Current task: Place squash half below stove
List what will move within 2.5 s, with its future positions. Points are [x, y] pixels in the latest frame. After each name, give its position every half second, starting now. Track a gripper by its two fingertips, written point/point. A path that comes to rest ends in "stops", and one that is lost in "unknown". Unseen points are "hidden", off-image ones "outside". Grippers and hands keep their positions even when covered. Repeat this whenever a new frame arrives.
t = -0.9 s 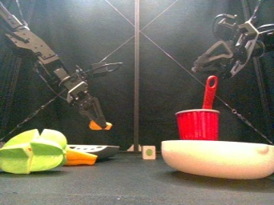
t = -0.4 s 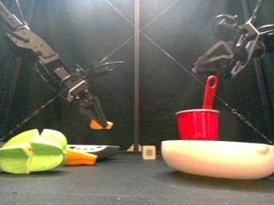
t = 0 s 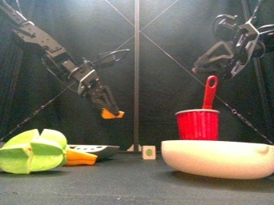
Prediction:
orange squash half: [113, 114] [144, 115] [166, 120] [169, 132] [170, 138] [171, 143]
robot's left gripper: [118, 110]/[122, 108] [148, 109]/[156, 105] [164, 118]/[175, 114] [166, 129]/[177, 125] [168, 134]/[180, 130] [168, 136]/[181, 133]
robot's right gripper: [200, 59]/[196, 70] [205, 61]/[201, 72] [215, 65]/[210, 75] stops

